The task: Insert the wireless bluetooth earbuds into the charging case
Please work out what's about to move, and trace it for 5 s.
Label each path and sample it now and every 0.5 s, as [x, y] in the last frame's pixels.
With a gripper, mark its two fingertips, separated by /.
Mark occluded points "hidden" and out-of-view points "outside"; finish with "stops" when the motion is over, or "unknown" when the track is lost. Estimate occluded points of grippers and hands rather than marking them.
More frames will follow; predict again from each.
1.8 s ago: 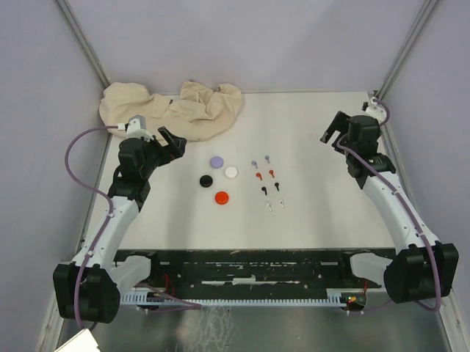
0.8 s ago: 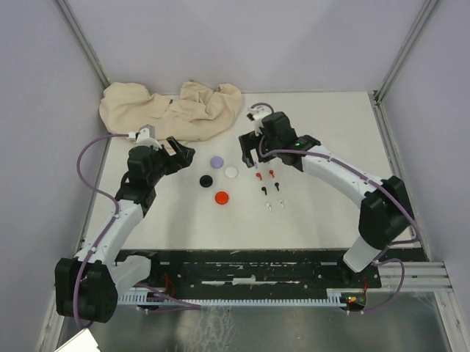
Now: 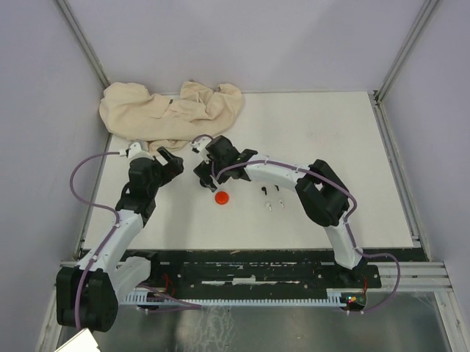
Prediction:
black charging case: [206, 180] hidden hidden hidden hidden [218, 158] stops
robot's left gripper: [161, 171]/[179, 159] [157, 172]/[174, 158] [156, 172]/[173, 158] [156, 172]/[173, 158] [169, 167]/[185, 156] [189, 151]/[197, 146] [201, 156]/[206, 152] [209, 161]/[214, 157] stops
robot's right gripper: [208, 185]/[222, 170] [201, 187]/[214, 173] [201, 188]/[212, 176] [203, 186]/[210, 177] [209, 165]/[216, 156] [216, 164]/[223, 154] [215, 166]/[221, 156] [214, 167]/[220, 157] stops

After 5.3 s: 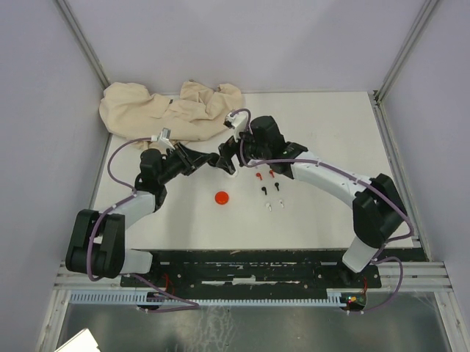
black charging case: [214, 159] [220, 162] [217, 159] [215, 159] [215, 159] [215, 159] [215, 159] [215, 160] [215, 161] [220, 159] [224, 157]
robot's left gripper: [209, 157]/[211, 156] [216, 159]/[218, 158] [214, 155]/[216, 154] [212, 156]/[214, 155] [212, 156]/[214, 155] [212, 156]/[214, 155] [212, 156]/[214, 155] [212, 157]/[214, 155] [212, 157]/[214, 156] [214, 157]/[215, 155] [222, 154]/[224, 152]
robot's right gripper: [218, 164]/[232, 148] [225, 157]/[243, 145] [227, 158]/[246, 147] [255, 170]/[274, 163] [258, 186]/[270, 181] [258, 189]/[268, 186] [259, 190]/[268, 187] [260, 189]/[267, 187] [262, 188]/[265, 187] [255, 160]/[258, 159] [243, 152]/[245, 150]

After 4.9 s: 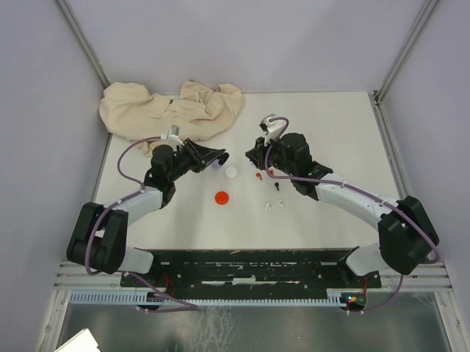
black charging case: [223, 158] [227, 157] [230, 156] [231, 156] [231, 156] [231, 156] [232, 156] [233, 157] stops
robot's left gripper: [220, 154]/[221, 152] [225, 152]/[226, 150] [228, 153]/[228, 150] [228, 153]/[229, 150] [229, 153]/[229, 150] [229, 153]/[229, 150] [228, 151]/[229, 148] [229, 153]/[230, 151] stops
robot's right gripper: [247, 153]/[249, 151] [235, 152]/[237, 149] [230, 154]/[232, 151] [230, 155]/[231, 152] [230, 155]/[232, 152] [230, 156]/[232, 153] [228, 160]/[234, 151] [250, 135]/[266, 127] [271, 168]/[289, 162] [270, 181]/[286, 177] [270, 185]/[283, 181]

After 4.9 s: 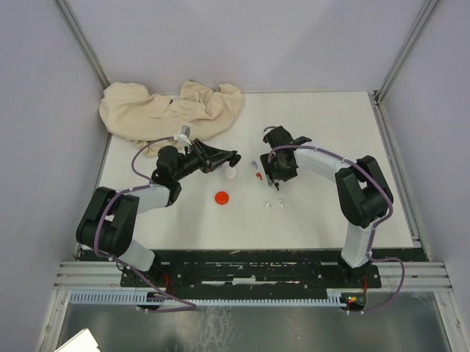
robot's right gripper: [270, 184]/[284, 180] [271, 184]/[282, 181] [272, 185]/[281, 183] [275, 184]/[278, 183] [273, 161]/[276, 160] [260, 148]/[263, 147] [242, 152]/[244, 150] [240, 155]/[242, 152] [240, 156]/[242, 153] [240, 156]/[242, 153] [240, 157]/[246, 150]

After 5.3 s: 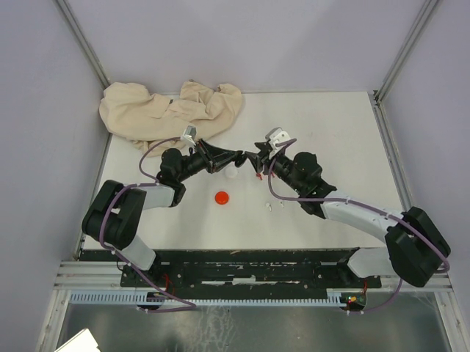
black charging case: [239, 159] [235, 153] [237, 153] [239, 156] [238, 158] [228, 160] [215, 170] [208, 178] [206, 179] stops
robot's left gripper: [237, 155]/[237, 153] [230, 149]/[230, 146] [233, 149]/[233, 146] [236, 156]/[236, 152] [237, 157]/[237, 154] [223, 160]/[224, 157] [209, 175]/[211, 172] [202, 179]/[204, 177] [202, 179]/[203, 176] [201, 179]/[202, 177] [198, 183]/[202, 177]
robot's right gripper: [246, 151]/[255, 143] [251, 161]/[272, 148] [235, 171]/[255, 157] [236, 162]/[257, 150] [246, 161]/[268, 149] [260, 155]/[285, 146] [265, 156]/[288, 149] [239, 154]/[259, 144] [219, 159]/[235, 148] [210, 168]/[225, 156] [210, 169]/[224, 157]

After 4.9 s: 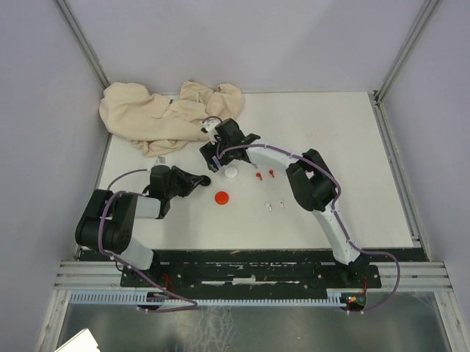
purple charging case: [217, 162] [217, 162] [217, 162] hidden [225, 158] [224, 160] [223, 161] [223, 161] [223, 161] hidden [227, 163]
robot's left gripper: [199, 181]/[201, 178] [194, 186]/[200, 177] [184, 183]/[191, 173] [191, 167]/[198, 157] [208, 162]/[214, 153] [214, 159]/[220, 152] [219, 157]/[222, 153] [219, 157]/[222, 154] stops
robot's right gripper: [210, 168]/[224, 156] [211, 168]/[224, 158] [213, 166]/[221, 159] [220, 164]/[228, 157] [222, 160]/[229, 151] [222, 167]/[229, 157] [221, 167]/[228, 158] [221, 167]/[228, 158] [221, 167]/[228, 159] [219, 167]/[230, 155] [230, 150]/[246, 138]

